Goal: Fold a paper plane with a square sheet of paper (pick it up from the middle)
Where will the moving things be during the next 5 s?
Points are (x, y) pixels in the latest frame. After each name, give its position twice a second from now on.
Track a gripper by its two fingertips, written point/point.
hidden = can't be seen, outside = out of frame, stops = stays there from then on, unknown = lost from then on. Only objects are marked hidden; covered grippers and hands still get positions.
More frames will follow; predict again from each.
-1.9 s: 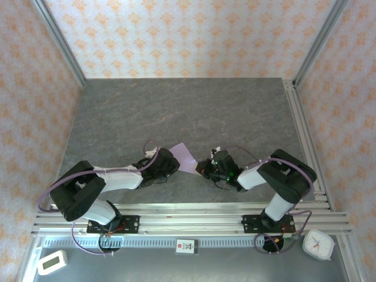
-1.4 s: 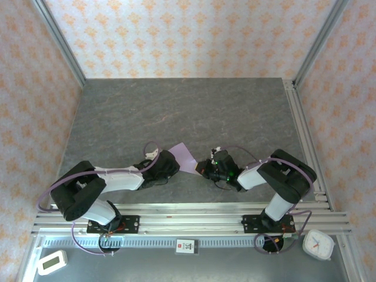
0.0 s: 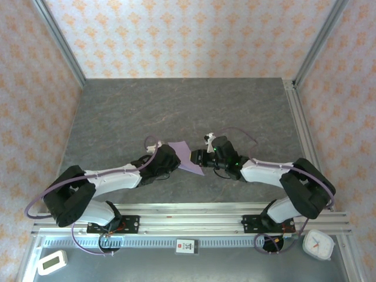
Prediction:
robot's left gripper: (177, 159)/(177, 159) (177, 158)/(177, 158) (177, 157)/(177, 157) (177, 157)/(177, 157) (177, 158)/(177, 157) (176, 157)/(176, 157) (171, 151)/(171, 151) (170, 153)/(170, 153) (181, 156)/(181, 156) (191, 157)/(191, 157) (192, 154)/(192, 154)
robot's right gripper: (190, 156)/(194, 156) (192, 166)/(200, 164) (191, 169)/(199, 166) (190, 168)/(196, 166) (193, 165)/(198, 164) (195, 165)/(195, 165) (191, 170)/(191, 170) (194, 170)/(194, 170) stops

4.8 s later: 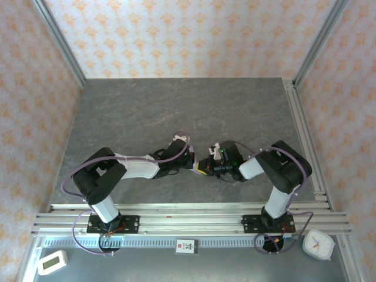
robot's left gripper: (193, 157)/(193, 157) (189, 151)/(189, 151) (195, 150)/(195, 150) (197, 153)/(197, 153) (194, 150)/(195, 150) (193, 150)/(193, 150) (191, 149)/(191, 149) (191, 149)/(191, 149) stops
robot's right gripper: (196, 168)/(196, 168) (196, 168)/(196, 168) (196, 168)/(196, 168) (196, 168)/(196, 168) (196, 169)/(196, 169) (196, 169)/(196, 169) (198, 165)/(199, 166) (193, 161)/(193, 161) (189, 164)/(189, 164) (193, 164)/(193, 164) (204, 167)/(204, 167)

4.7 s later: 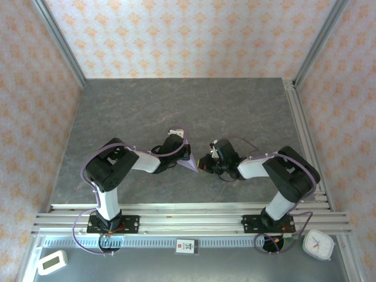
robot's left gripper: (188, 148)/(189, 148) (188, 148)/(188, 148) (188, 146)/(188, 146) (188, 146)/(188, 146) (187, 147)/(187, 147) (194, 153)/(194, 153) (189, 152)/(190, 152) (186, 150)/(186, 150) (176, 143)/(176, 143) (160, 136)/(161, 136) (173, 139)/(173, 139)
robot's right gripper: (199, 165)/(199, 165) (198, 165)/(198, 165) (187, 163)/(187, 163) (193, 160)/(193, 160) stops

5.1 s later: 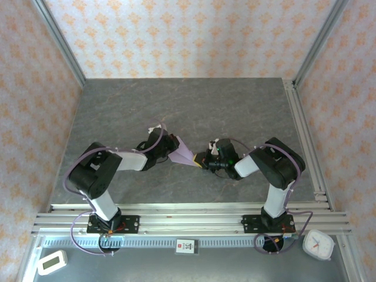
robot's right gripper: (194, 162)/(194, 162) (196, 160)/(196, 160) (186, 149)/(186, 149) (183, 153)/(183, 153) (191, 159)/(191, 159) (198, 165)/(198, 165) (209, 160)/(210, 161) (199, 166)/(203, 169) (196, 170)/(200, 173) (191, 168)/(195, 170) (195, 167)/(200, 171)

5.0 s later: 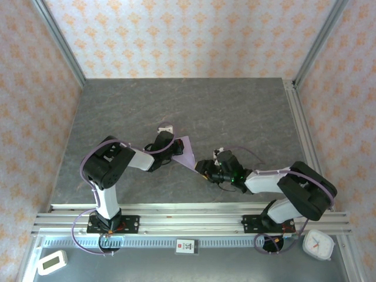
purple sheet of paper: (183, 153) (184, 153) (184, 153) (184, 153) (184, 153) (208, 121) (225, 122) (199, 156) stops
robot's left gripper: (182, 143)/(182, 143) (181, 143)/(182, 143) (182, 143)/(182, 143) (182, 142)/(182, 142) (182, 143)/(182, 142) (165, 130)/(171, 127) (150, 139)/(160, 133) (147, 139)/(158, 133) (179, 154)/(190, 150) (197, 159)/(208, 156) (192, 156)/(202, 153)
robot's right gripper: (195, 167)/(200, 171) (194, 170)/(199, 174) (192, 168)/(197, 171) (188, 159)/(193, 162) (190, 159)/(191, 160) (203, 132)/(203, 132) (226, 142)/(226, 142) (188, 167)/(197, 162) (223, 150)/(231, 153) (218, 151)/(224, 155) (214, 156)/(218, 159)

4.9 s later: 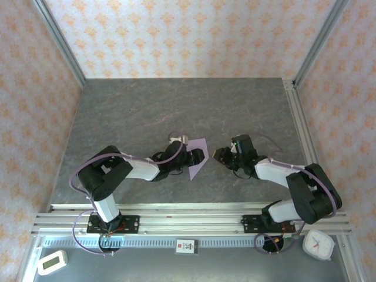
robot's left gripper: (192, 157)/(203, 154) (191, 157)/(200, 155) (191, 157)/(200, 156) (191, 157)/(199, 156) (187, 159)/(199, 161) (185, 170)/(197, 175) (189, 167)/(200, 173) (193, 169)/(198, 171) (194, 169)/(196, 170) (194, 169)/(195, 169) (186, 167)/(186, 167)
robot's right gripper: (215, 156)/(219, 159) (207, 157)/(211, 159) (203, 157)/(207, 160) (204, 156)/(204, 156) (207, 163)/(207, 163) (206, 162)/(206, 162) (205, 163)/(205, 163) (205, 163)/(205, 163) (205, 163)/(205, 163) (204, 163)/(204, 163) (204, 149)/(209, 154)

